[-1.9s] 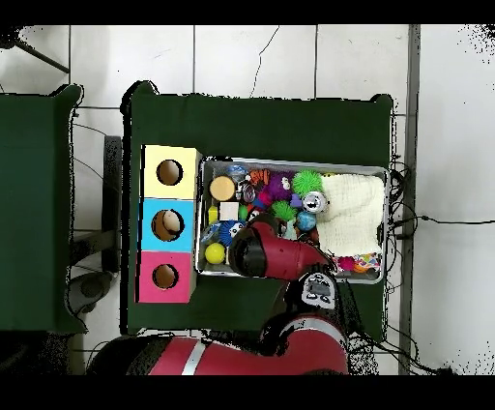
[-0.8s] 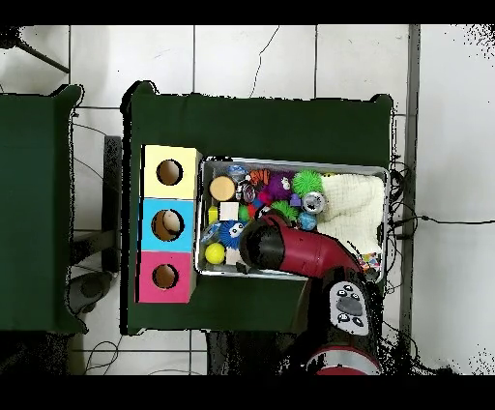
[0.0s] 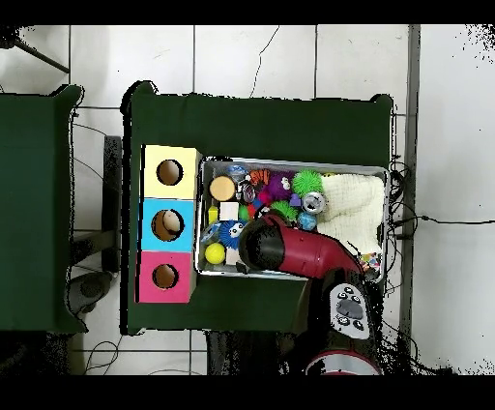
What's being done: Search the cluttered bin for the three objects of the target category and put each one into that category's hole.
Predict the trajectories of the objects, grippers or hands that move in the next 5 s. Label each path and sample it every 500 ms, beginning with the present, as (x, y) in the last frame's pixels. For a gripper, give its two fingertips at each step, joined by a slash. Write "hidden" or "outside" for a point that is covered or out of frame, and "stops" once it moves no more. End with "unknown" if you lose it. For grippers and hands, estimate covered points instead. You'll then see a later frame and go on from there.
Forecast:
gripper: (283, 213)/(283, 213) (281, 217)/(281, 217) (290, 214)/(290, 214) (302, 201)/(302, 201) (306, 192)/(306, 192) (301, 192)/(301, 192) (298, 184)/(298, 184) (294, 178)/(294, 178) (279, 167)/(279, 167) (263, 168)/(263, 168) (262, 169)/(262, 169)

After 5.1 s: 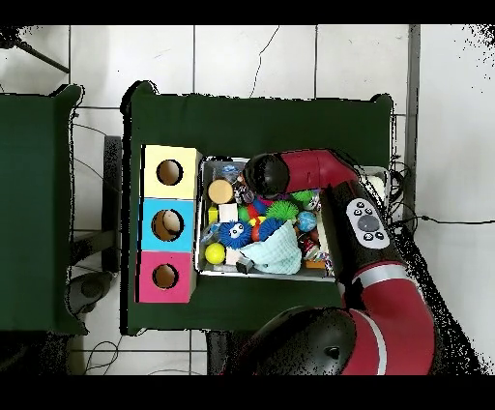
blue and clear wrapped packet: (230, 170) (227, 169) (227, 169) (226, 169) (226, 169) (219, 167) stops

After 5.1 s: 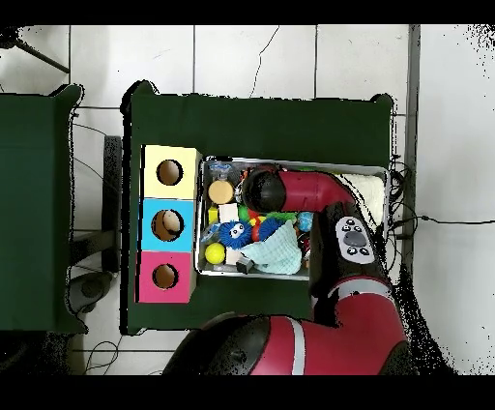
gripper: (270, 169)/(270, 169) (272, 169)/(272, 169) (274, 172)/(274, 172) (280, 173)/(280, 173) (284, 171)/(284, 171) (283, 171)/(283, 171) (283, 173)/(283, 173) (270, 175)/(270, 175) (265, 175)/(265, 175) (268, 170)/(268, 170) (271, 169)/(271, 169)

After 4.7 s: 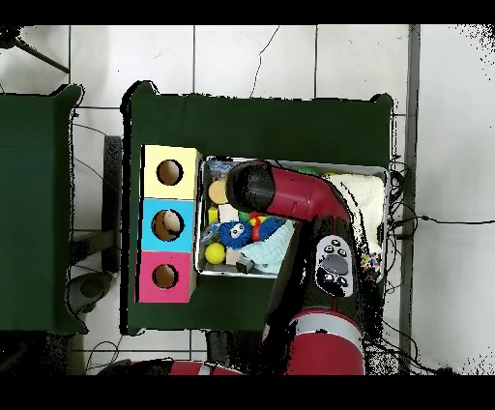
gripper: (270, 169)/(270, 169) (271, 169)/(271, 169) (264, 168)/(280, 171) (266, 169)/(281, 171) (266, 169)/(281, 171) (265, 170)/(281, 172) (263, 170)/(279, 173) (260, 170)/(276, 173) (258, 169)/(273, 172) (243, 161)/(259, 163) (238, 156)/(253, 158)

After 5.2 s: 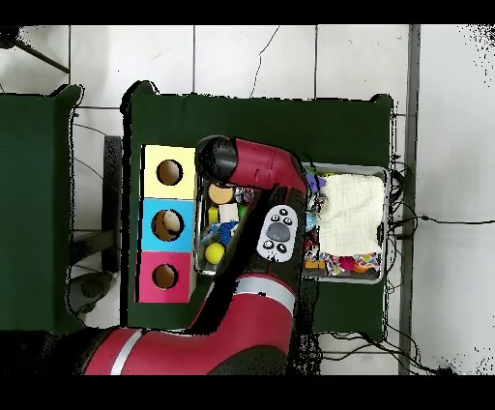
gripper: (239, 155)/(254, 158) (240, 155)/(255, 157) (245, 150)/(260, 153) (258, 145)/(273, 148) (257, 142)/(273, 145) (251, 143)/(266, 144) (246, 143)/(261, 141) (245, 141)/(260, 139) (231, 143)/(247, 144) (221, 151)/(234, 160) (234, 162)/(245, 173)

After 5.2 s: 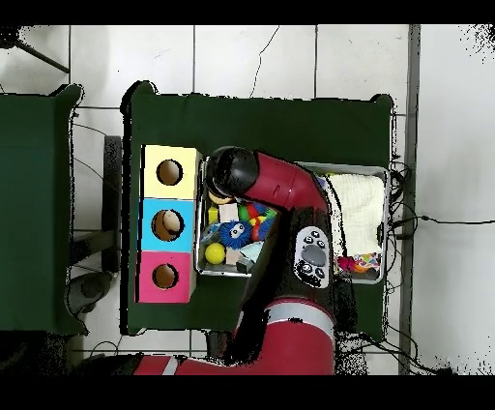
gripper: (237, 166)/(248, 177) (240, 175)/(250, 187) (241, 178)/(249, 191) (245, 173)/(253, 186) (249, 174)/(256, 187) (246, 176)/(252, 190) (248, 182)/(253, 196) stops

